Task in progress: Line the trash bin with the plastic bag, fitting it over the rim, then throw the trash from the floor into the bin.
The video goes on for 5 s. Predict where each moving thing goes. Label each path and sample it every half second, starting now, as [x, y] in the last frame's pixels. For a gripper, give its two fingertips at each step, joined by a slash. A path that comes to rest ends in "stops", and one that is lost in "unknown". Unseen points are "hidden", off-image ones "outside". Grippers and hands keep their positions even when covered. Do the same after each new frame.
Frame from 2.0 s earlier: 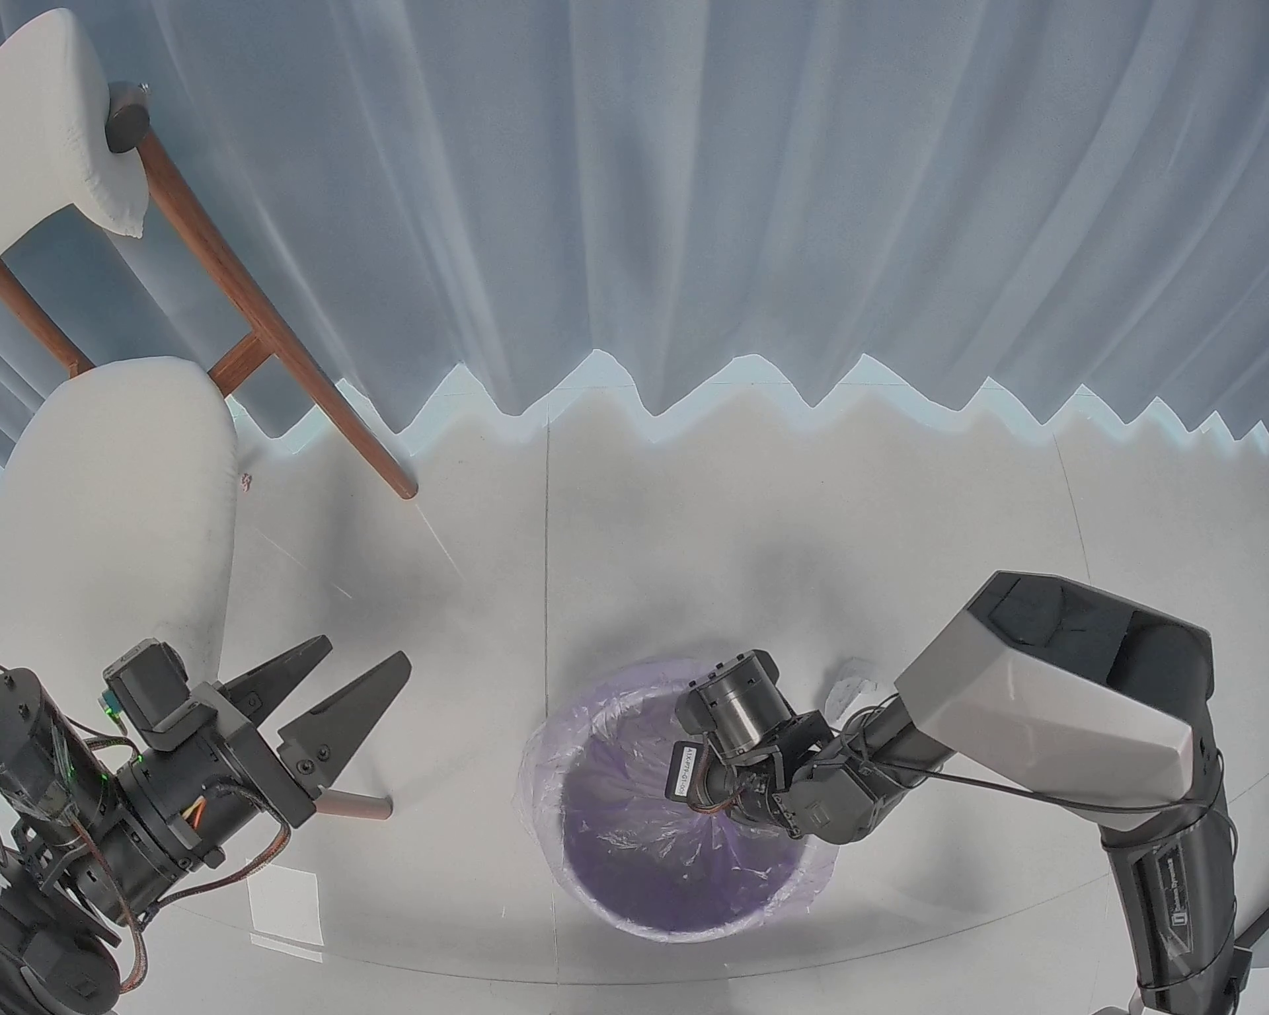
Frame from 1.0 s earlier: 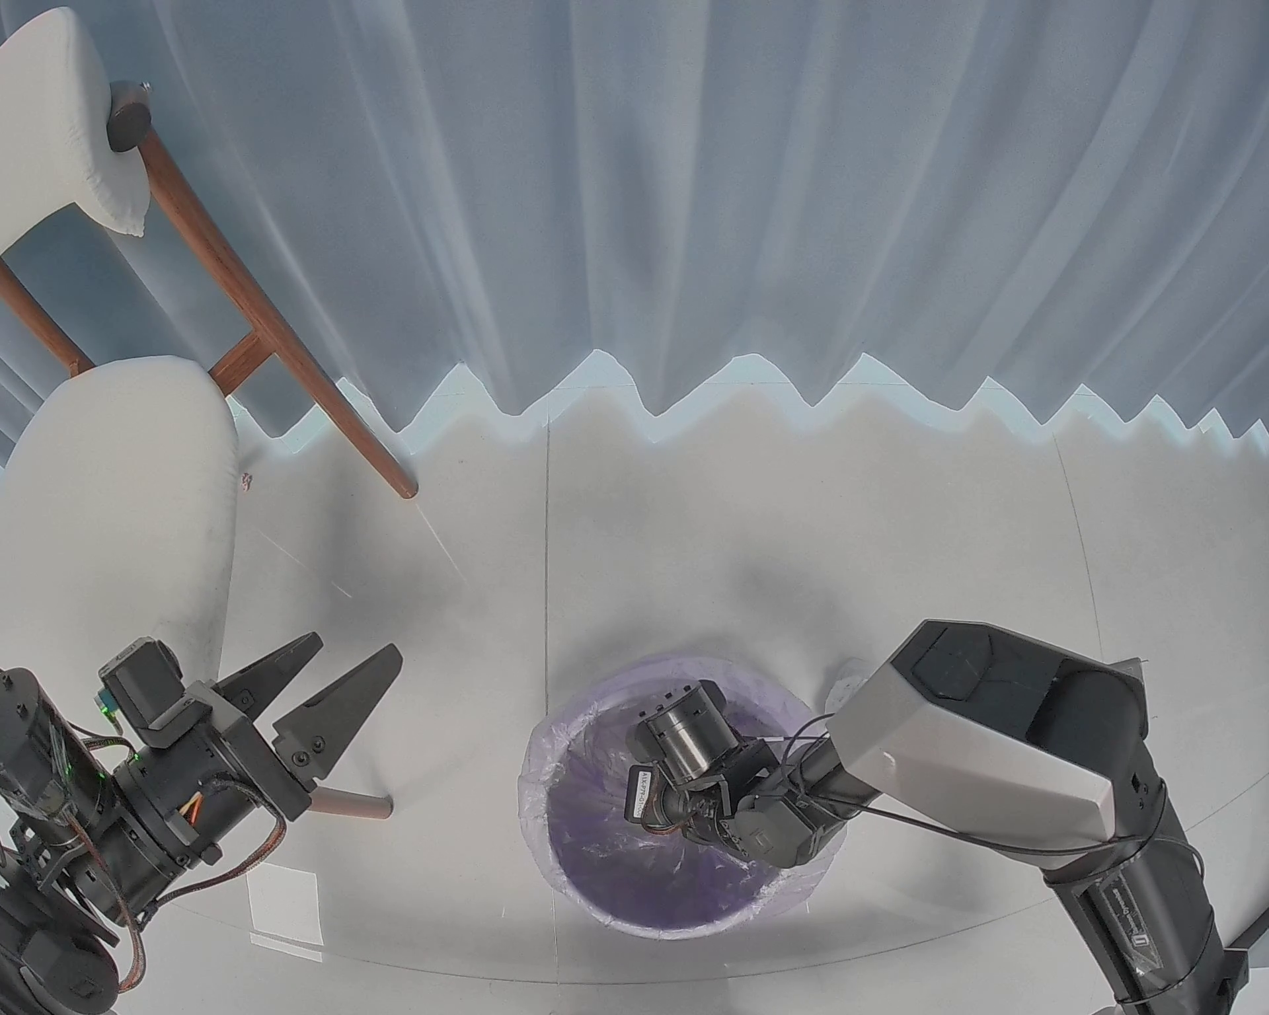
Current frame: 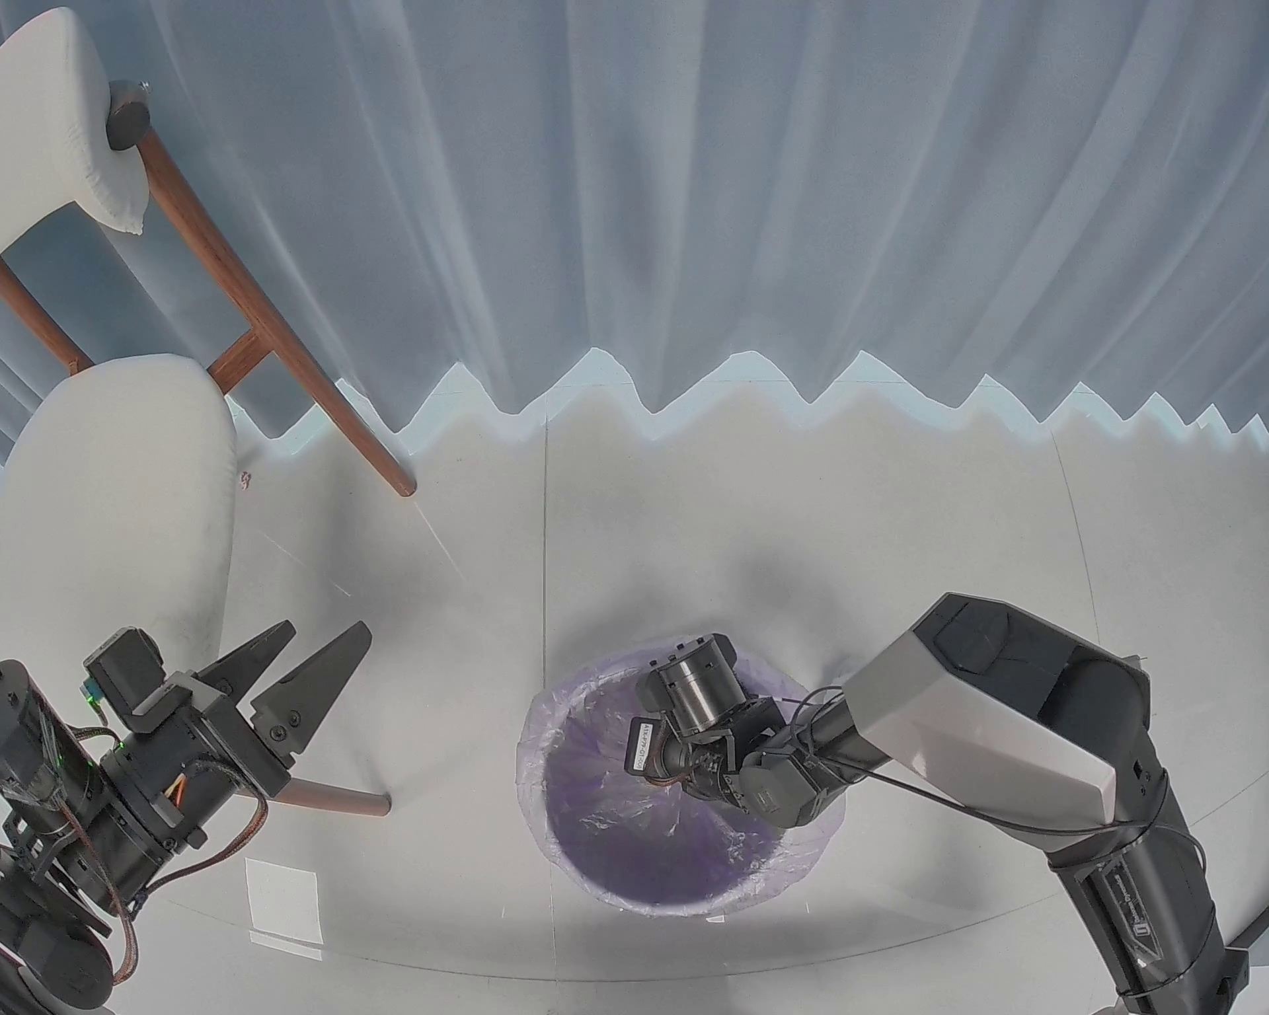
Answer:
round trash bin: [668, 779] [637, 757] [634, 754] [635, 750] [644, 728] [665, 706] [686, 690] [646, 702] [637, 706] stops
purple plastic bag: [674, 777] [640, 755] [638, 751] [640, 746] [648, 723] [668, 693] [688, 670] [648, 689] [637, 692] stops
crumpled white paper: hidden [825, 680] [825, 680] hidden [821, 644] [821, 643] [821, 640] [821, 640] [821, 640] hidden hidden
robot's left gripper: [290, 627]/[361, 635] [277, 621]/[349, 628] [275, 620]/[347, 626] [273, 619]/[345, 624] [247, 606]/[307, 597] [239, 599]/[301, 594] [234, 598]/[296, 590] [235, 598]/[297, 590] [239, 600]/[301, 593] [240, 600]/[303, 594] [277, 625]/[330, 607]
robot's right gripper: [658, 742]/[663, 743] [650, 743]/[655, 743] [628, 741]/[633, 741] [623, 739]/[628, 739] [615, 693]/[620, 693] [631, 705]/[635, 705] [648, 738]/[653, 737] [565, 701]/[652, 702] [552, 670]/[647, 675] [592, 652]/[697, 659] [711, 603]/[819, 641]

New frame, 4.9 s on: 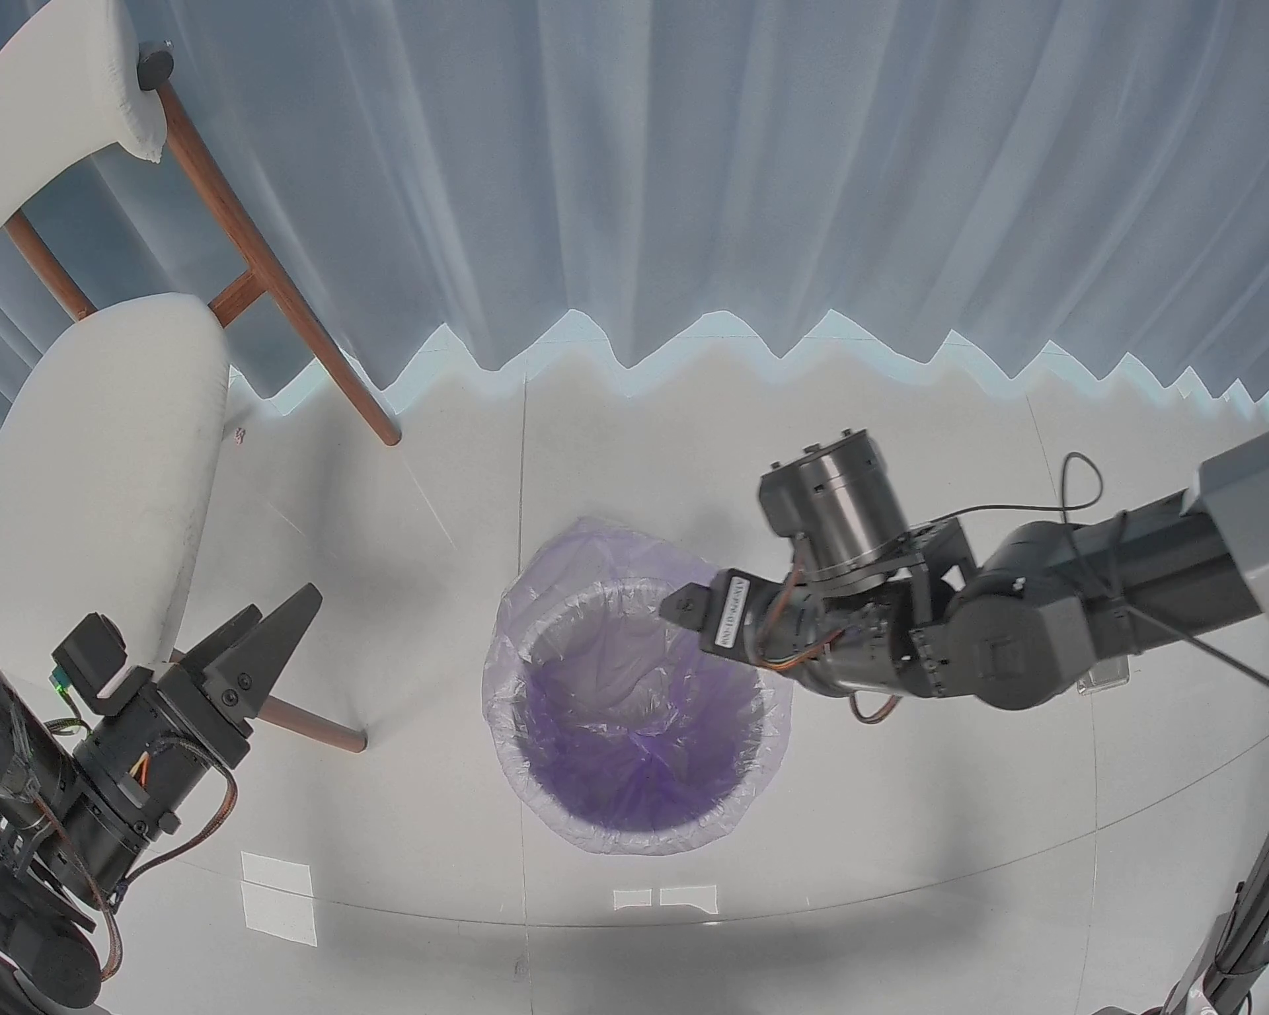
robot's left gripper: [256, 612]/[312, 597] [389, 592]/[445, 549] [534, 517]/[537, 512] [563, 580]/[564, 578] [535, 602]/[536, 599] [541, 645]/[542, 642] [469, 577]/[470, 574] [310, 488]/[310, 484] [186, 552]/[184, 549] [174, 559]/[172, 556] [178, 568]/[176, 564]
robot's right gripper: [674, 610]/[784, 643] [806, 548]/[907, 603] [896, 493]/[983, 564] [906, 489]/[989, 565] [907, 500]/[990, 573] [918, 512]/[1000, 584] [937, 527]/[1015, 600] [979, 576]/[1049, 644] [947, 649]/[1022, 701] [789, 726]/[882, 760] [716, 749]/[802, 799]

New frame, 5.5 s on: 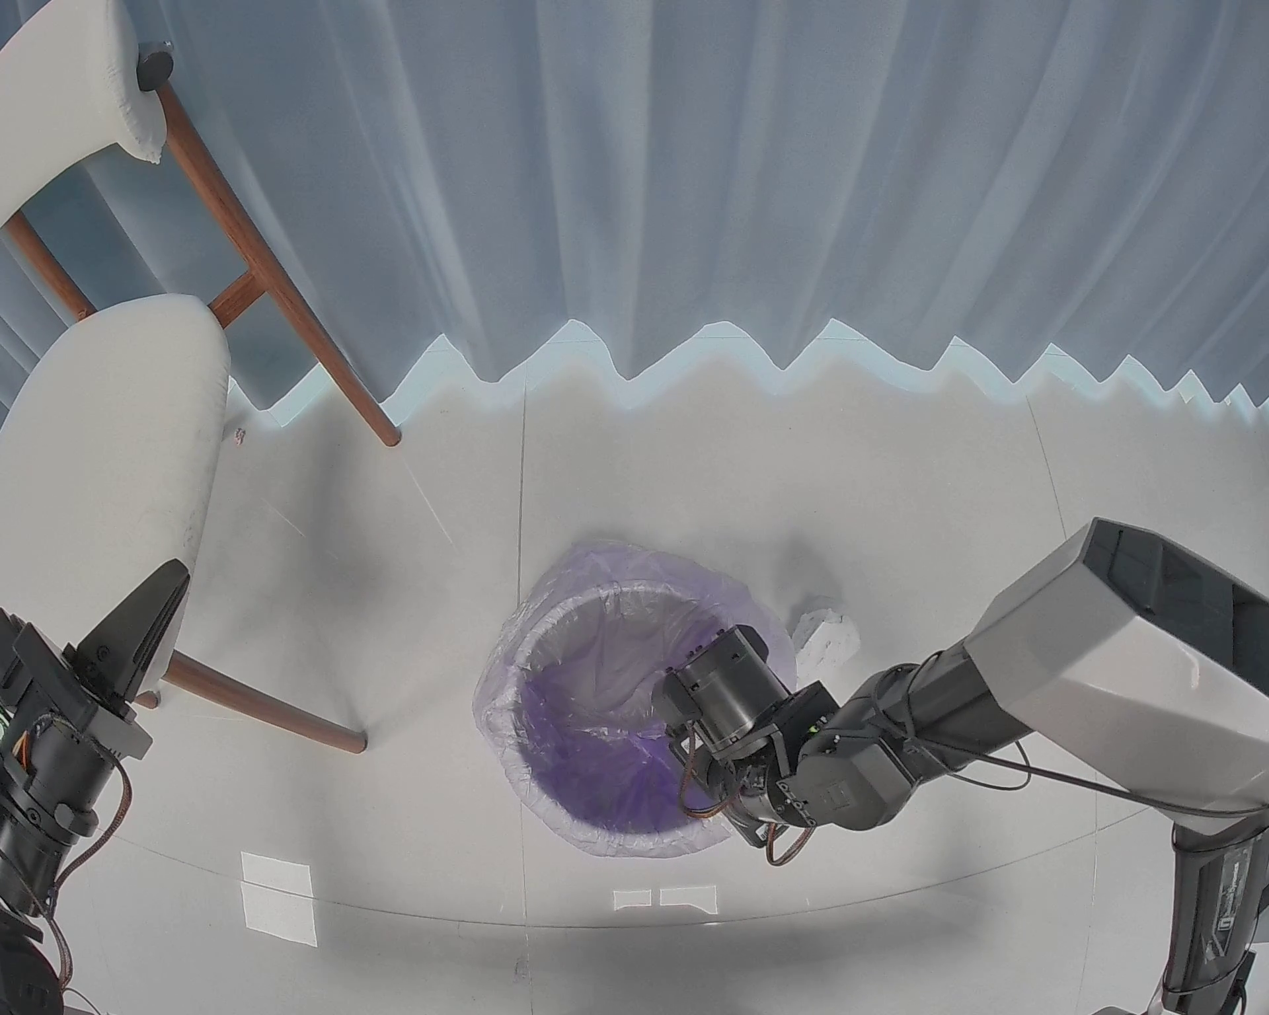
round trash bin: [637, 706] [637, 706] [632, 711] [638, 732] [647, 758] [631, 735] [623, 726] stops
purple plastic bag: [637, 700] [637, 700] [633, 705] [632, 726] [631, 750] [619, 734] stops
robot's left gripper: [179, 573]/[177, 569] [175, 572]/[173, 569] [180, 586]/[179, 582] [179, 586]/[178, 582] [183, 593]/[182, 590] [189, 602]/[189, 599] [242, 655]/[242, 652] [346, 704]/[347, 701] [415, 698]/[417, 695] [414, 766]/[461, 715] [418, 760]/[469, 716]
robot's right gripper: [676, 736]/[742, 815] [665, 745]/[726, 821] [709, 792]/[719, 801] [755, 768]/[768, 771] [762, 746]/[774, 742] [728, 727]/[787, 695] [700, 665]/[782, 631] [760, 515]/[850, 554] [883, 512]/[963, 564] [915, 530]/[989, 580] [914, 541]/[989, 589]

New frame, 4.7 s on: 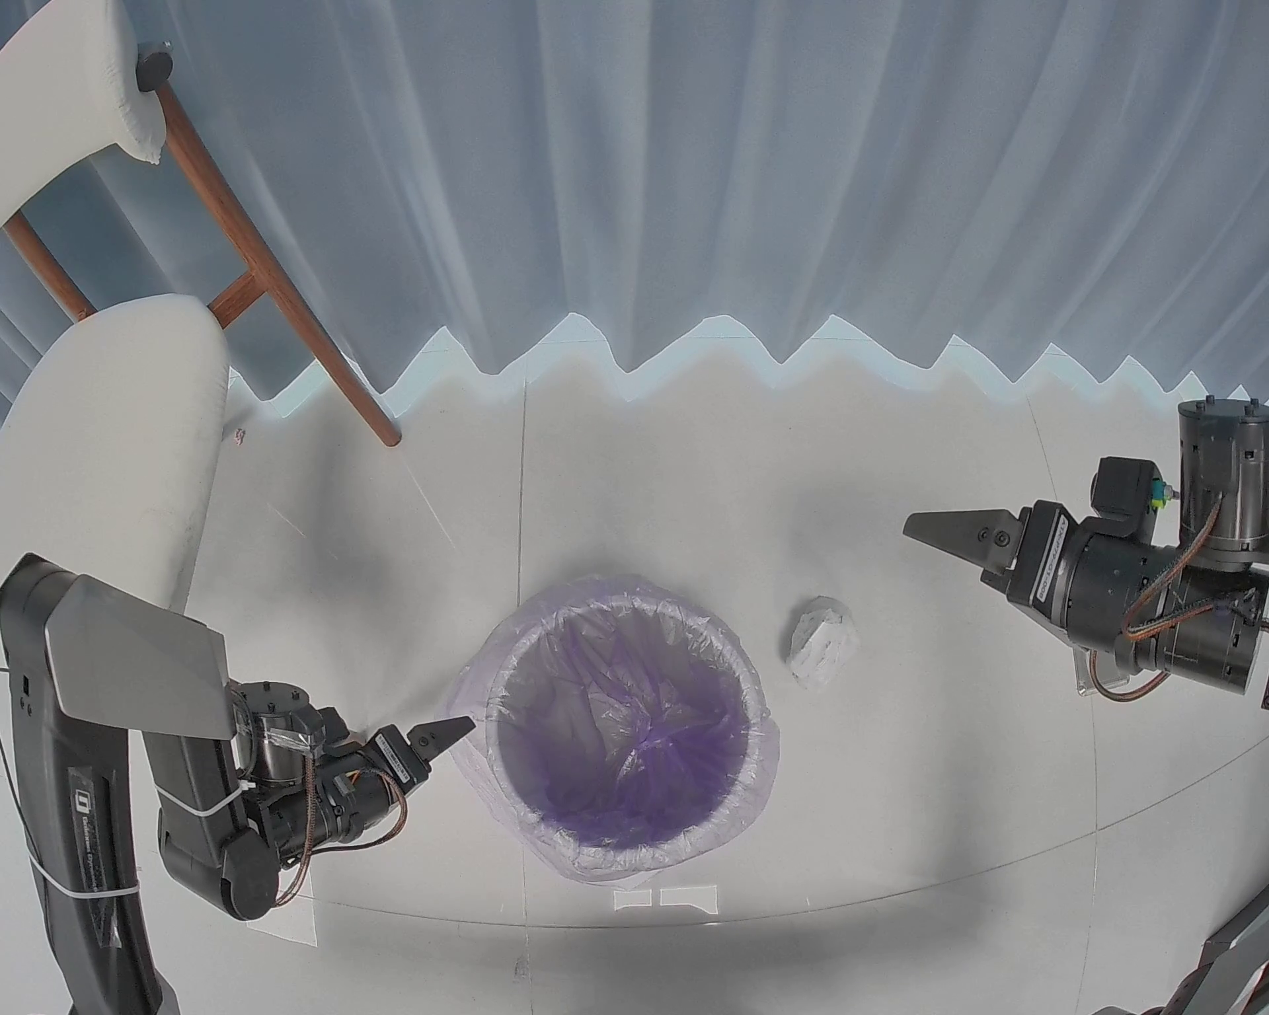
crumpled white paper: [821, 640] [821, 640] [821, 640] [821, 640] [821, 640] [821, 640] [821, 640] [821, 640] [821, 640] [821, 640] [854, 639]
robot's left gripper: [421, 771]/[470, 725] [422, 756]/[474, 712] [446, 723]/[507, 682] [449, 723]/[515, 686] [397, 724]/[466, 680] [325, 682]/[384, 612] [240, 649]/[270, 569] [205, 651]/[223, 573] [191, 644]/[207, 564] [184, 643]/[201, 562] [171, 645]/[188, 563]
robot's right gripper: [915, 532]/[989, 582] [913, 543]/[988, 590] [909, 549]/[985, 595] [905, 575]/[982, 616] [904, 604]/[984, 643] [928, 618]/[1001, 669] [938, 673]/[1010, 723] [917, 634]/[989, 681] [861, 612]/[932, 646] [816, 611]/[884, 639] [825, 638]/[833, 641]

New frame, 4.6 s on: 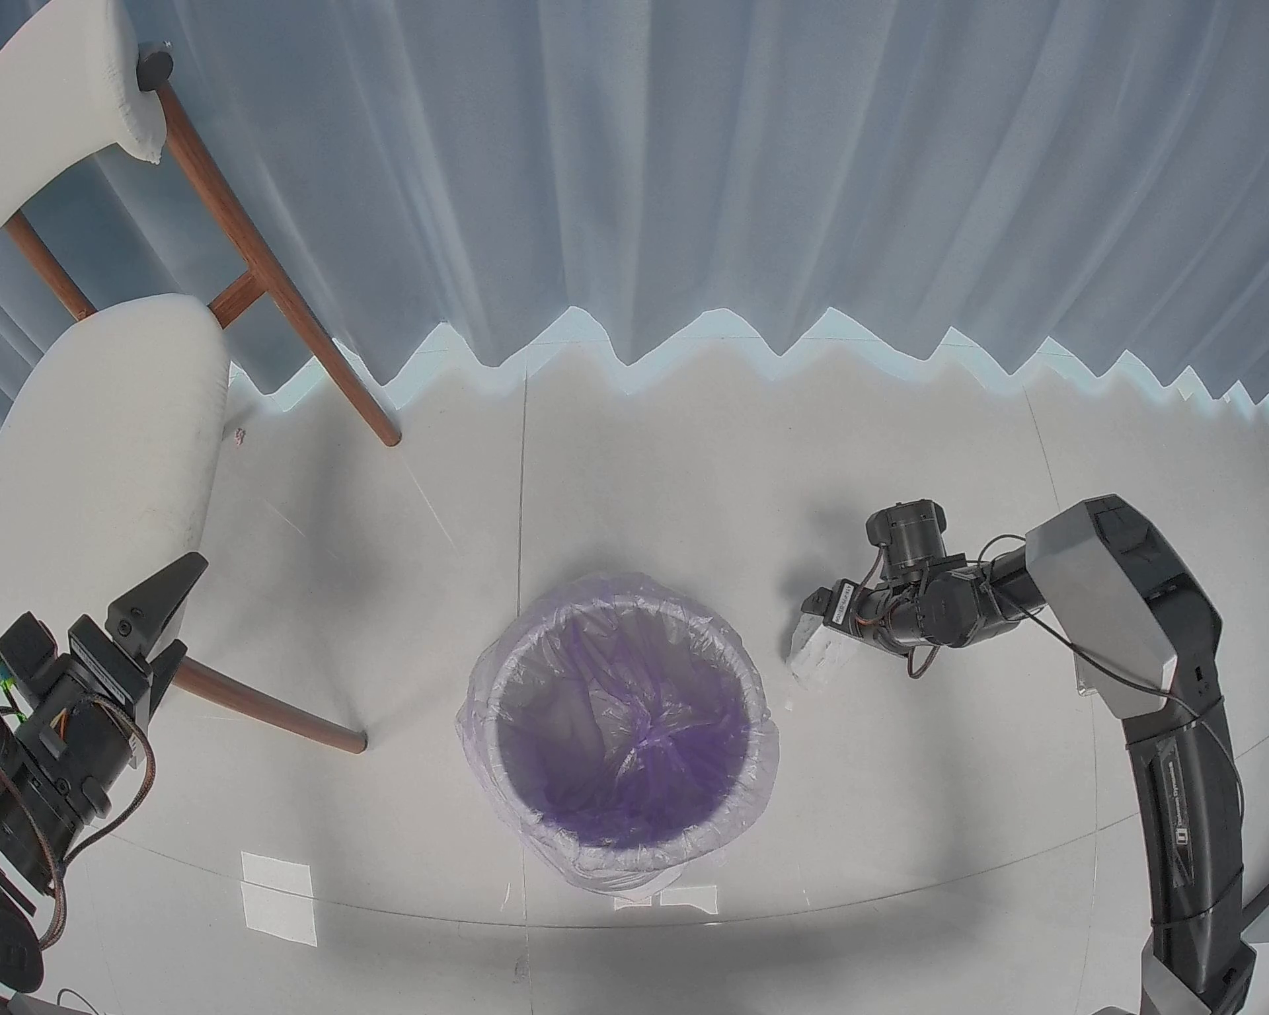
crumpled white paper: [821, 640] [862, 639] [903, 638] [902, 646] [731, 692] [622, 726] [609, 739] stops
robot's left gripper: [182, 645]/[199, 563] [170, 645]/[186, 563] [167, 641]/[182, 559] [170, 634]/[190, 558] [165, 638]/[196, 577] [159, 641]/[192, 585] [140, 663]/[178, 627] [107, 793]/[172, 822] [78, 849]/[160, 893] [106, 860]/[200, 934] [129, 874]/[221, 970]
robot's right gripper: [809, 610]/[877, 638] [830, 636]/[835, 638] [910, 583]/[916, 587] [922, 634]/[929, 635] [719, 681]/[727, 678] [653, 702]/[753, 666] [1018, 551]/[1088, 548] [1205, 729]/[1261, 685] [1199, 831]/[1262, 795] [1199, 834]/[1267, 793] [1191, 851]/[1259, 805]

